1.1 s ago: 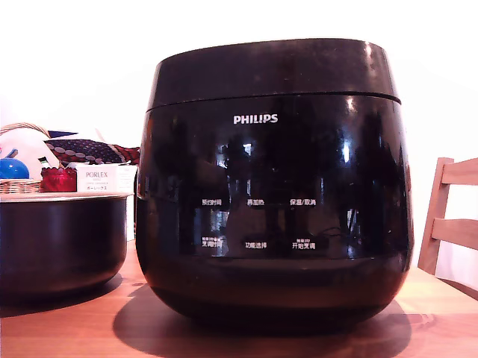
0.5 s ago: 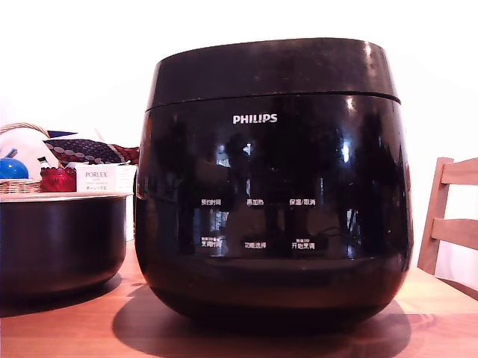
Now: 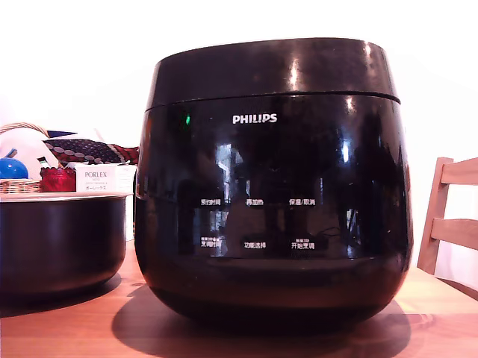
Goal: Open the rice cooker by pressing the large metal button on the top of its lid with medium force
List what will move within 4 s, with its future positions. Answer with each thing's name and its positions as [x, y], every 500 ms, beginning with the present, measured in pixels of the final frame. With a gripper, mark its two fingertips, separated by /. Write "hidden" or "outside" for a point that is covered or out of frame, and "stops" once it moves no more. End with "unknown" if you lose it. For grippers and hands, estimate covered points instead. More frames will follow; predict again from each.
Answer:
black rice cooker lid: [274, 72] [274, 72] [274, 72] [274, 72] [274, 72] [274, 72] [275, 69] [277, 57] [280, 46]
black robot gripper: outside outside outside [237, 23]/[235, 19] [285, 53]/[281, 50] [281, 56]/[278, 53] [289, 54]/[285, 51] outside outside

